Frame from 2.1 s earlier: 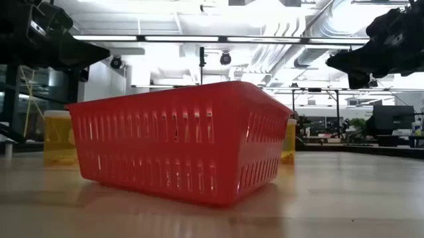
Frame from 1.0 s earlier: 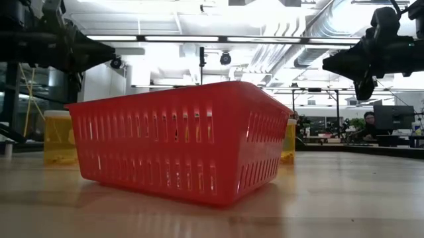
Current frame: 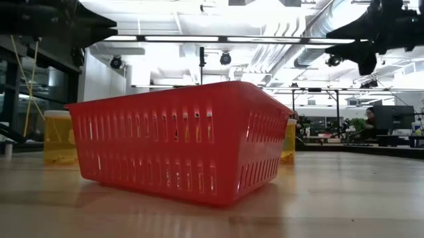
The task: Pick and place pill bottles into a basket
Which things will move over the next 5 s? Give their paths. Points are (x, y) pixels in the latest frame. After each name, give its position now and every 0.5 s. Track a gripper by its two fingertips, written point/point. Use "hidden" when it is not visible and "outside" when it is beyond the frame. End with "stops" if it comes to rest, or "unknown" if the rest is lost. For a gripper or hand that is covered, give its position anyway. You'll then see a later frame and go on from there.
robot's left gripper: (118, 35)/(117, 24) (119, 42)/(119, 22) (119, 36)/(119, 16) stops
robot's right gripper: (327, 38)/(326, 50) (335, 37)/(335, 50) (328, 33)/(330, 51) (316, 42)/(317, 60) (306, 38)/(304, 53) (297, 45)/(295, 60) (288, 54)/(286, 67) (278, 69)/(278, 79) (271, 83)/(273, 92) (265, 79)/(269, 88) (262, 88)/(265, 97)

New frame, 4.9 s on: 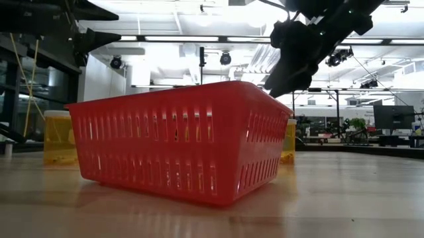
robot's right gripper: (263, 88)/(267, 98) (261, 88)/(265, 97) (258, 84)/(262, 94) (257, 97)/(261, 105) (253, 96)/(260, 104) (252, 95)/(259, 104) (253, 100)/(259, 108) (255, 122)/(258, 126) (255, 126)/(259, 129) (255, 126)/(259, 128) (253, 136)/(258, 137)

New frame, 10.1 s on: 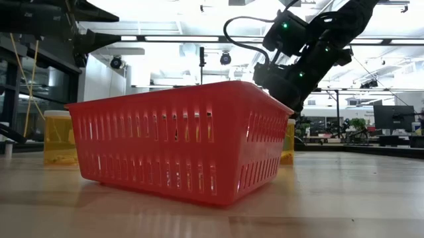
white pill bottle: hidden hidden hidden hidden (244, 84) (242, 79) (238, 73) (233, 63) (230, 52) (227, 41) (225, 31)
robot's right gripper: (253, 134)/(257, 136) (249, 120)/(254, 123) (247, 107)/(252, 112) (242, 86)/(247, 93) (238, 75)/(243, 83) (235, 68)/(239, 78) (234, 64)/(238, 75) (230, 52)/(233, 65) (227, 39)/(229, 54) (226, 29)/(226, 45) (225, 17)/(225, 35)

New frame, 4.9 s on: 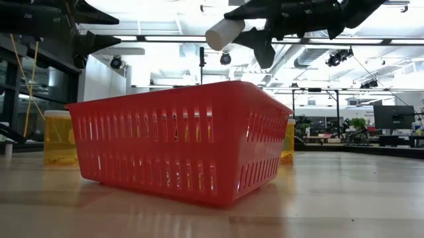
white pill bottle: (225, 32) (224, 26) (224, 20) (227, 13) (229, 3) hidden hidden hidden hidden hidden hidden
robot's right gripper: (225, 18)/(225, 36) (226, 12)/(224, 30) (227, 5)/(224, 24) outside/(226, 19) outside/(226, 6) outside/(229, 1) outside outside outside outside outside

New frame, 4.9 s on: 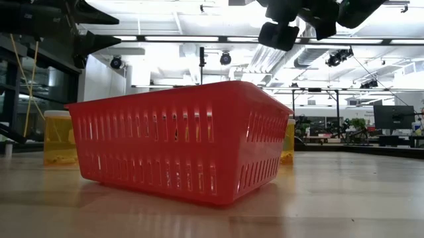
white pill bottle: hidden hidden hidden hidden (242, 0) (237, 0) (235, 0) (232, 0) hidden hidden hidden
robot's left gripper: (120, 41)/(118, 21) (120, 41)/(118, 21) (120, 41)/(118, 21) (120, 38)/(116, 18) (113, 29)/(112, 27) (111, 33)/(110, 31) (106, 42)/(105, 41) (104, 44)/(102, 42) (105, 46)/(103, 44) stops
robot's right gripper: outside outside outside outside outside outside outside/(231, 1) outside outside outside outside

